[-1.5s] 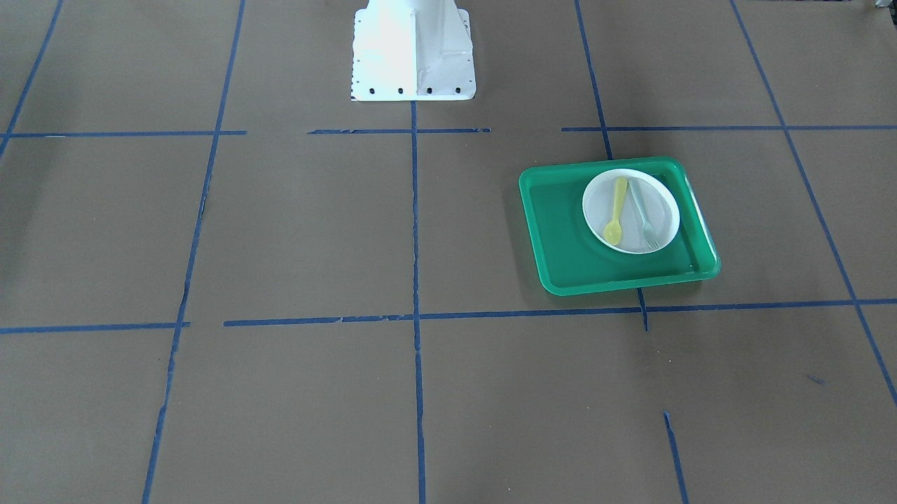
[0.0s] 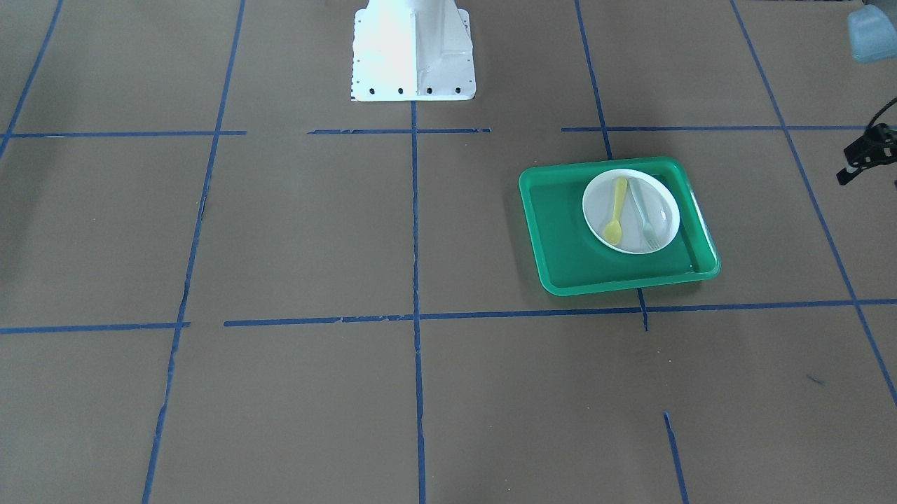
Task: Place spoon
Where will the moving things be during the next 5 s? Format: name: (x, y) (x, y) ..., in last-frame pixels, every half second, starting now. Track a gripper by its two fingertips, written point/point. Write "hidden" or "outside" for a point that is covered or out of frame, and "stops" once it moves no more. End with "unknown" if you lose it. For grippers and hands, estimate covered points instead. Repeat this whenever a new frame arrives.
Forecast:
yellow plastic spoon: (615, 214) (615, 214) (615, 214) (615, 214) (615, 214) (615, 214) (615, 214) (616, 213) (627, 211) (649, 208) (635, 219)
robot's left gripper: (888, 191)/(835, 184) (766, 201)/(716, 196) (689, 217)/(640, 215) (651, 224)/(608, 222) (635, 226)/(602, 224) (629, 225)/(599, 223) (623, 225)/(601, 223) (616, 223)/(609, 223) (622, 217)/(615, 216) (654, 214)/(647, 214) (631, 226)/(624, 226)

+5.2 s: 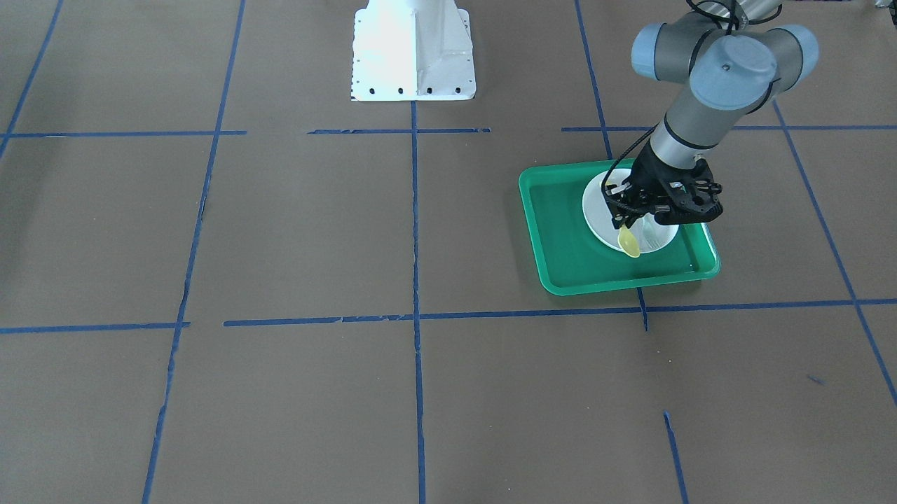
yellow plastic spoon: (625, 224) (600, 220) (574, 216) (554, 214) stops
robot's left gripper: (612, 229)/(605, 229) (569, 223)/(562, 224) (555, 220)/(548, 220) (554, 220)/(547, 221) (568, 220)/(540, 222) (594, 210)/(547, 211) (674, 202)/(622, 200) (830, 191)/(775, 188) outside/(893, 162) outside outside

